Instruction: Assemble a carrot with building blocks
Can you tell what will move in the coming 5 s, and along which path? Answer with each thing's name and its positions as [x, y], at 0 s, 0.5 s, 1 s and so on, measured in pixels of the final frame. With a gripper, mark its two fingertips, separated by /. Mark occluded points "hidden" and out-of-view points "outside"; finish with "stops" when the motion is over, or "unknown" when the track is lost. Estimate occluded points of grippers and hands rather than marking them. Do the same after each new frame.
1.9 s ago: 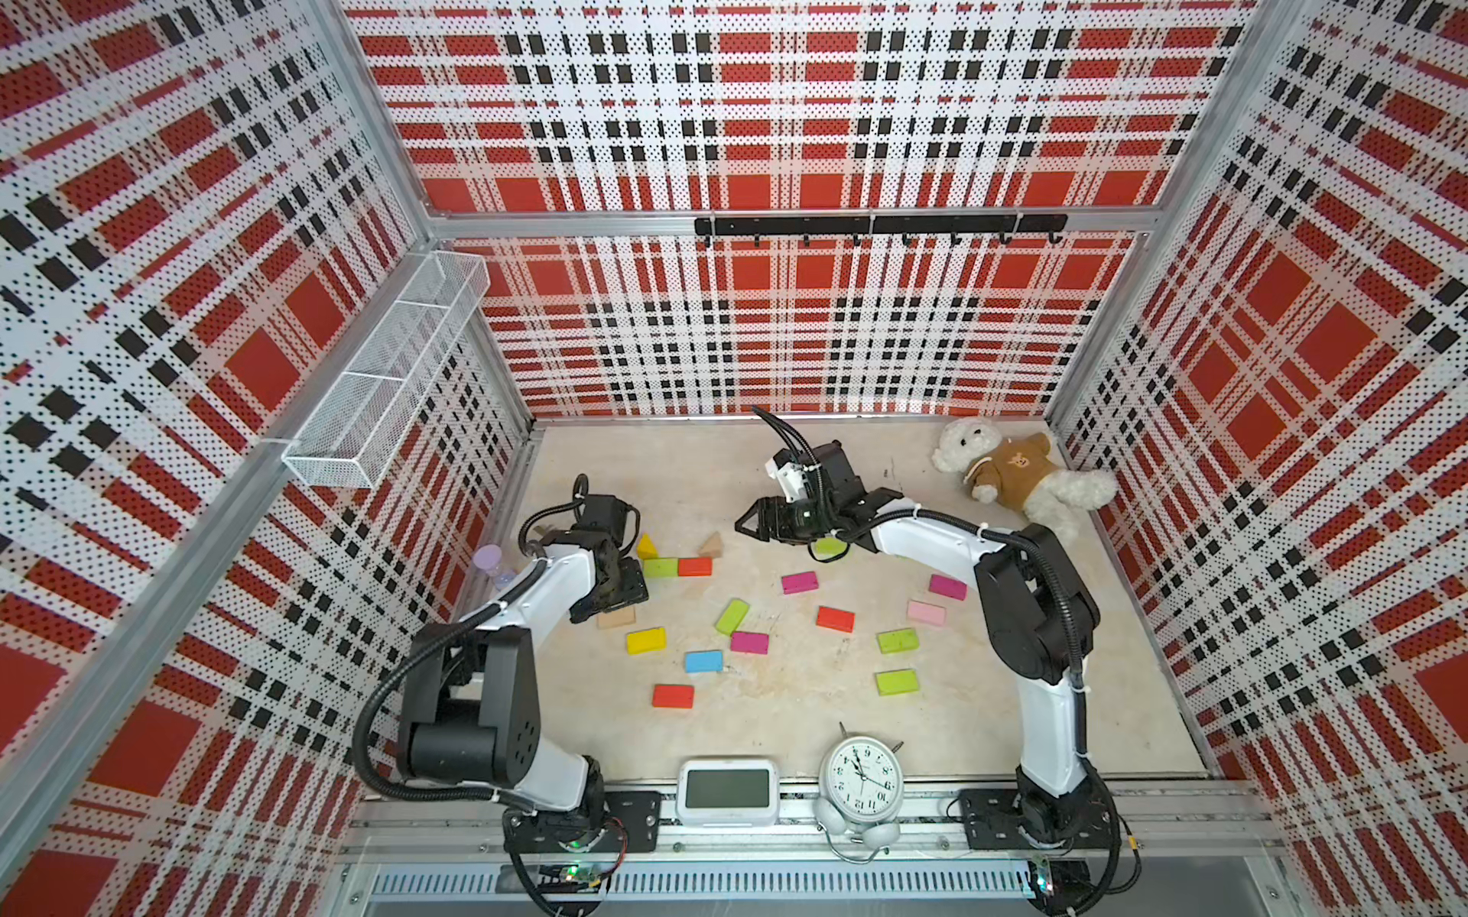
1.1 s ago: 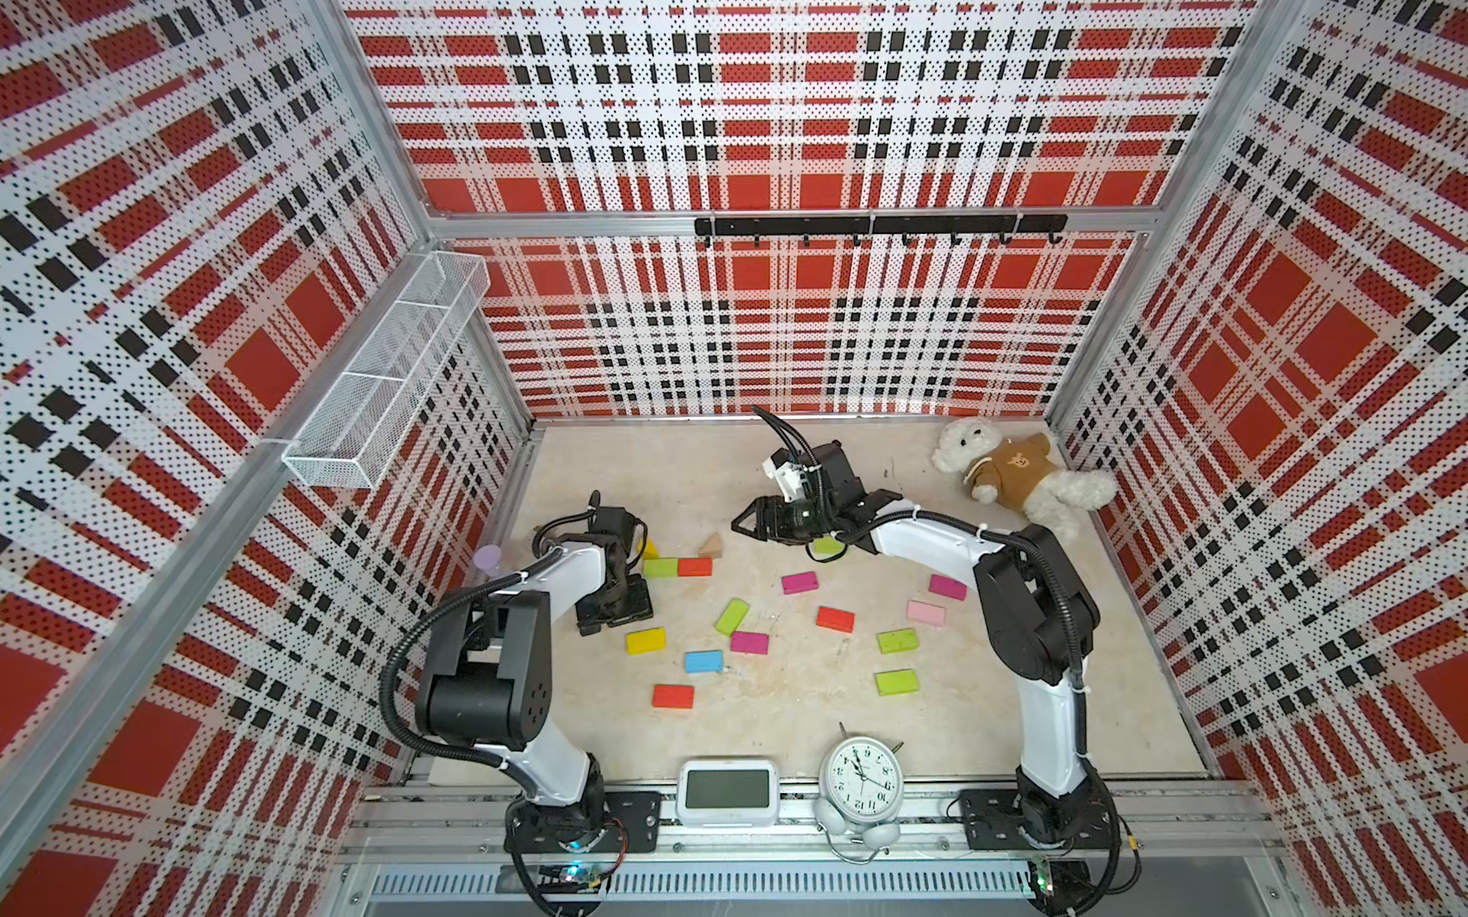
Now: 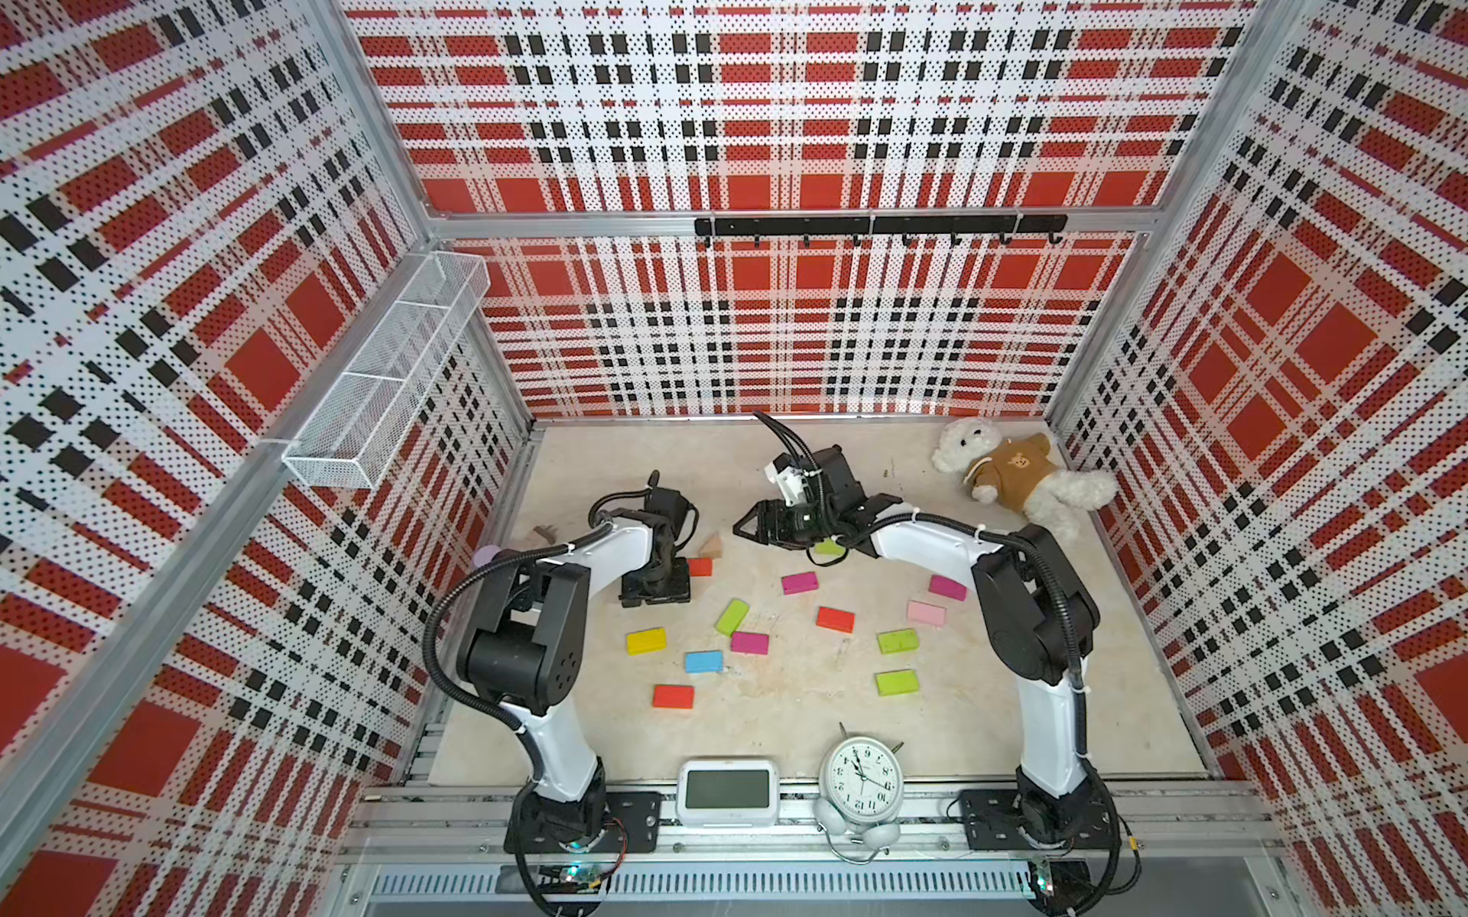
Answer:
robot's left gripper: [642, 602]/[678, 599] [643, 597]/[678, 593] [643, 595]/[678, 591] [642, 593]/[677, 589] [642, 591]/[677, 587] [639, 590]/[680, 587] [633, 593]/[680, 590] [579, 572]/[627, 550] [567, 599]/[608, 567] stops
robot's right gripper: [734, 530]/[757, 534] [735, 529]/[757, 534] [735, 529]/[757, 534] [735, 529]/[757, 534] [735, 529]/[757, 535] [735, 529]/[757, 535] [733, 531]/[757, 537] [727, 597]/[758, 580] [722, 629]/[752, 591] [720, 638]/[745, 601] [706, 620]/[728, 597]

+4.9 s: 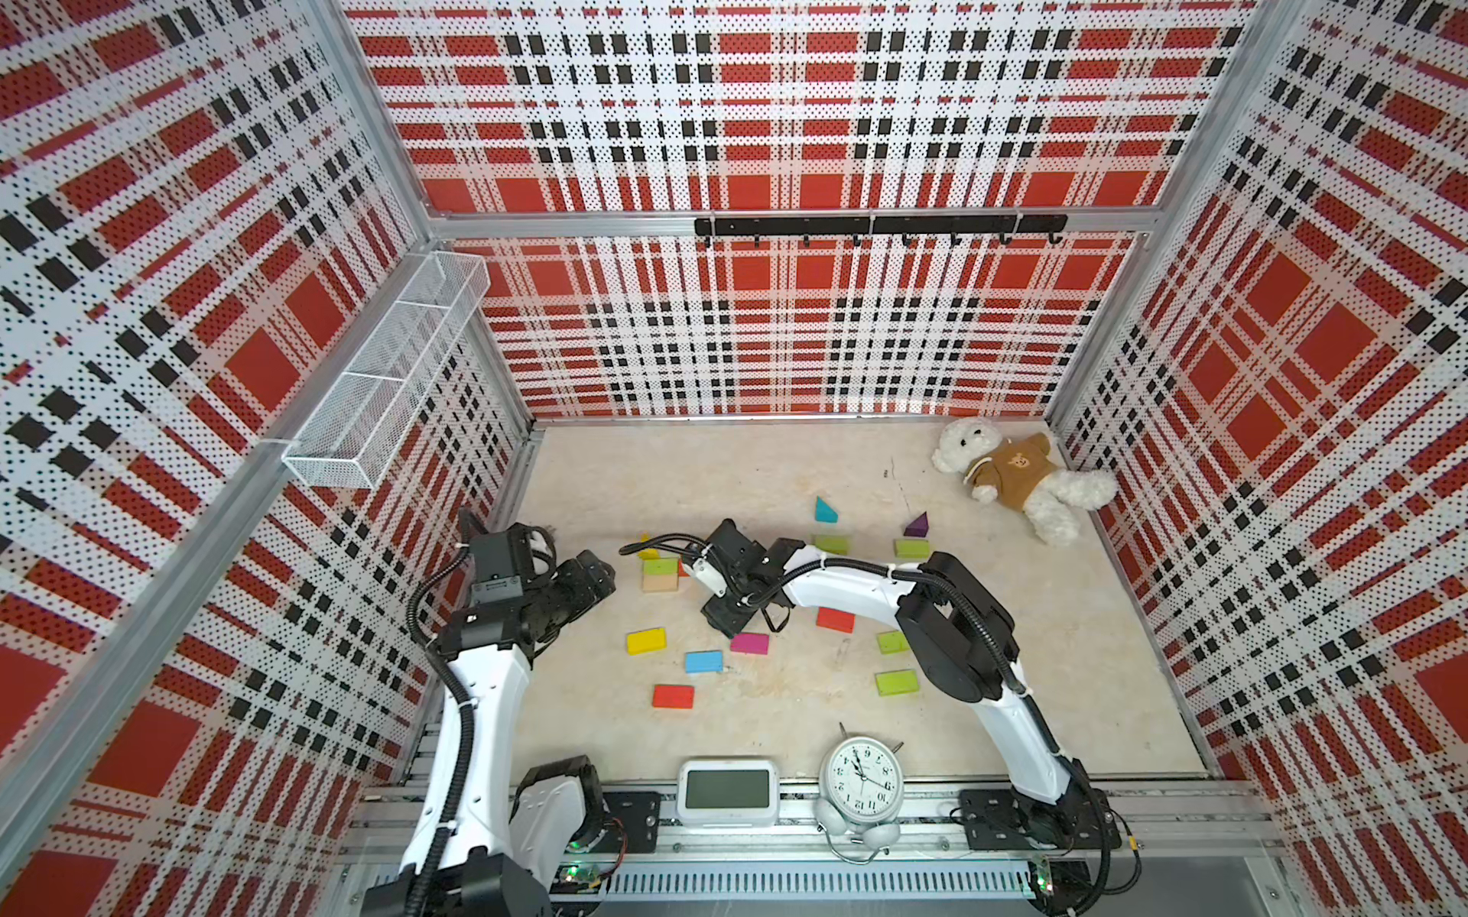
robot's right gripper: [711, 624]/[732, 600] [692, 603]/[721, 592] [692, 603]/[724, 598] [689, 599]/[729, 594] [712, 620]/[740, 604] [711, 614]/[734, 598] [700, 605]/[722, 592] [694, 601]/[717, 589] stops

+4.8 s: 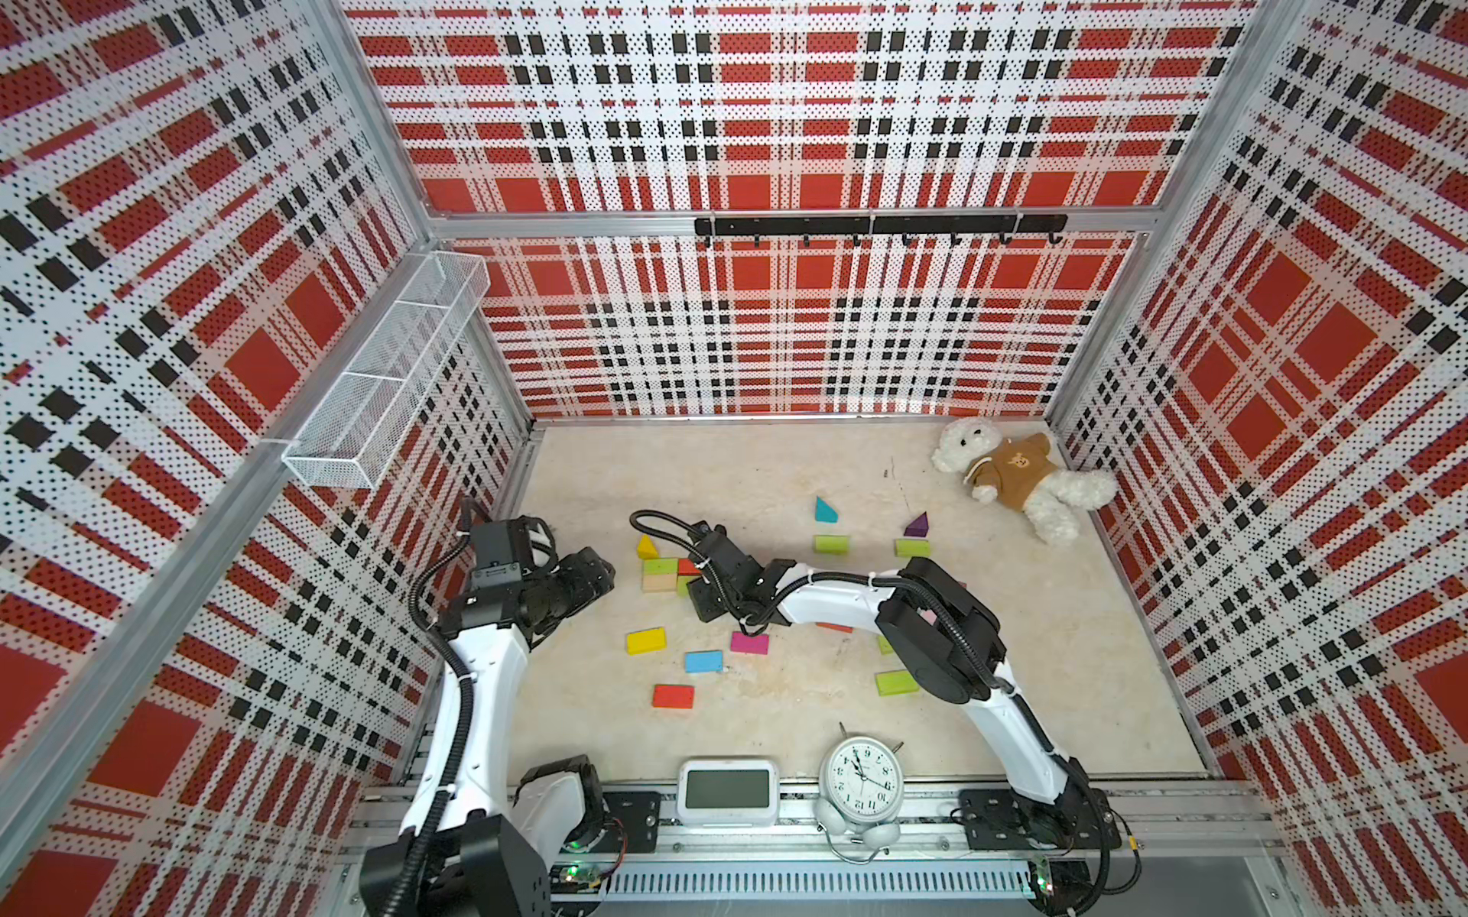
robot's left gripper: [572, 597]/[612, 570] [574, 598]/[614, 571] [574, 598]/[614, 571] [587, 600]/[630, 575] [610, 643]/[662, 625] [614, 657]/[666, 643] [624, 656]/[668, 646] [624, 646]/[660, 638] [636, 620]/[671, 614] stops
robot's right gripper: [690, 595]/[713, 584] [691, 594]/[715, 582] [690, 593]/[714, 581] [699, 571]/[731, 555] [741, 576]/[771, 565] [743, 570]/[771, 562] [737, 570]/[764, 563] stops

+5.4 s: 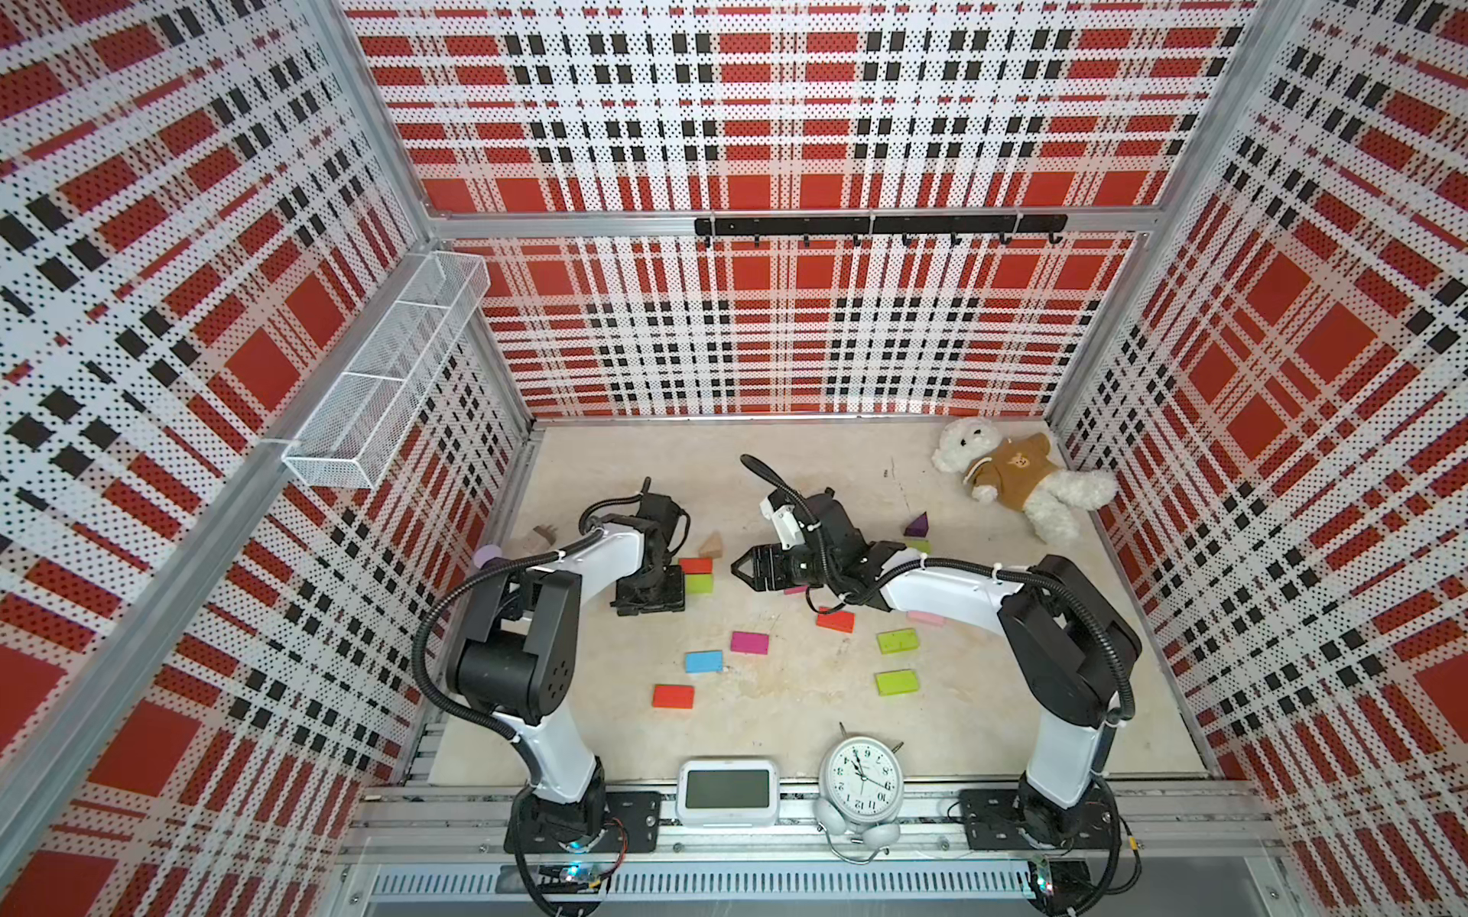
robot's left gripper: [642, 612]/[676, 609] [642, 612]/[676, 609] [642, 611]/[676, 608] [642, 610]/[676, 607] [641, 609]/[676, 606] [642, 607]/[677, 604] [637, 608]/[680, 604] [631, 603]/[677, 598] [575, 577]/[622, 553] stops
robot's right gripper: [733, 569]/[759, 565] [733, 568]/[759, 565] [732, 569]/[759, 566] [732, 570]/[759, 567] [732, 570]/[759, 567] [733, 571]/[759, 568] [733, 570]/[759, 567] [733, 571]/[762, 569] [736, 618]/[777, 609] [733, 631]/[777, 622] [730, 641]/[774, 636]

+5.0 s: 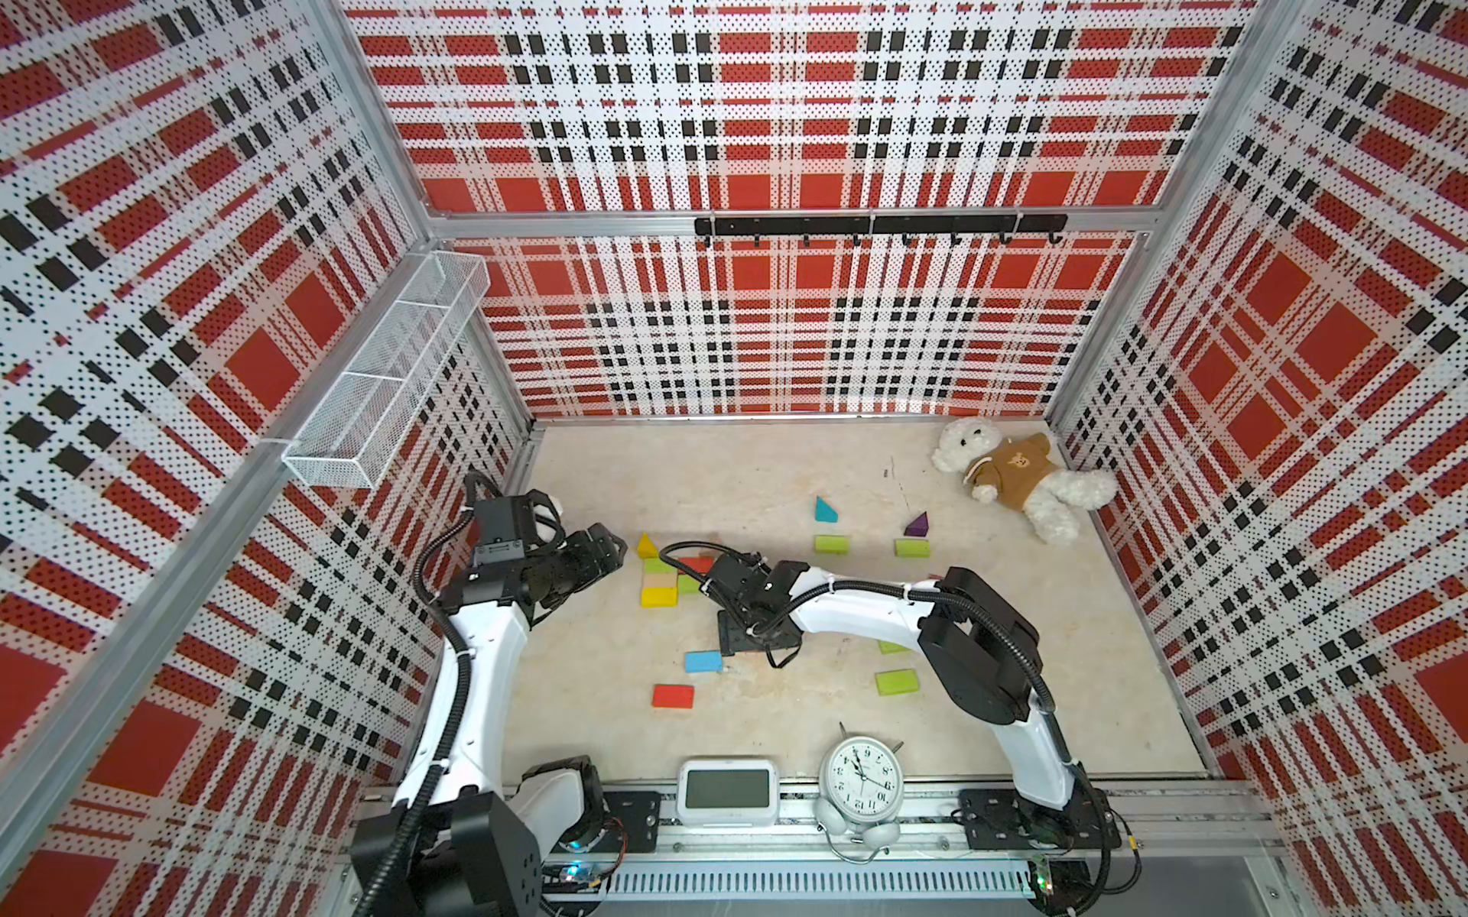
robot's right gripper: [730, 641]/[774, 636] [733, 643]/[766, 640] [732, 634]/[765, 631] [712, 617]/[744, 612] [692, 611]/[724, 607] [680, 610]/[719, 605] [700, 608]/[733, 599] [705, 632]/[733, 617] [705, 623]/[733, 607] [698, 617]/[725, 602] [695, 615]/[721, 600]

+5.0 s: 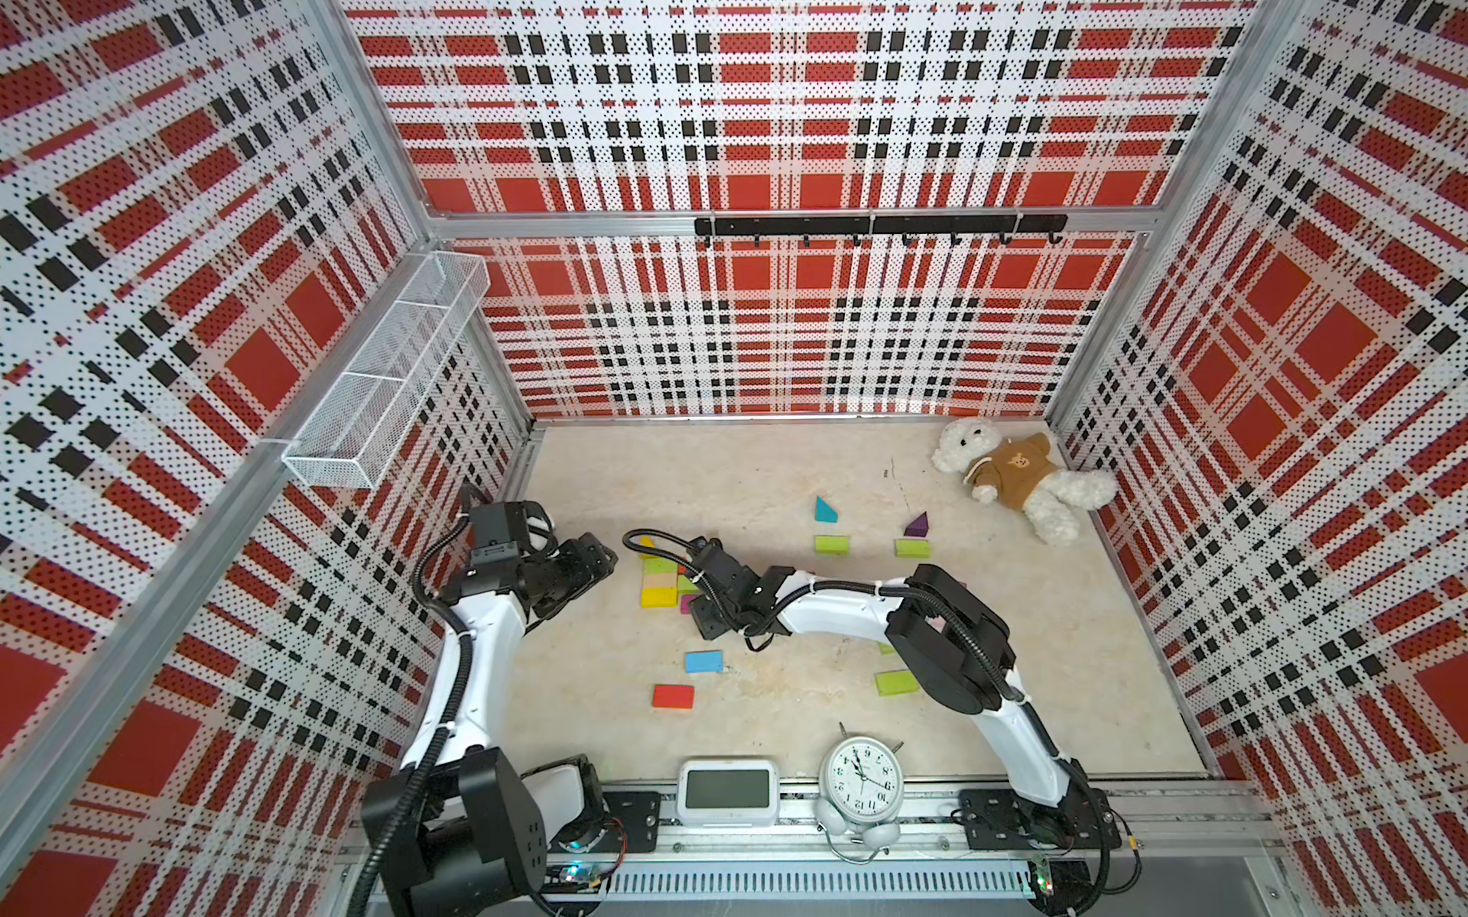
robot's left gripper: [578, 585]/[616, 558] [578, 586]/[616, 558] [579, 586]/[617, 558] [580, 585]/[618, 558] [584, 586]/[621, 559] [658, 627]/[707, 615] [675, 671]/[728, 669] [680, 659]/[730, 657] [682, 657]/[725, 654] [686, 662]/[722, 659] [663, 647]/[698, 642]
robot's right gripper: [695, 615]/[721, 600] [690, 612]/[716, 597] [687, 611]/[712, 597] [685, 610]/[711, 595] [691, 604]/[723, 586] [773, 556]/[810, 549] [795, 575]/[831, 572] stops

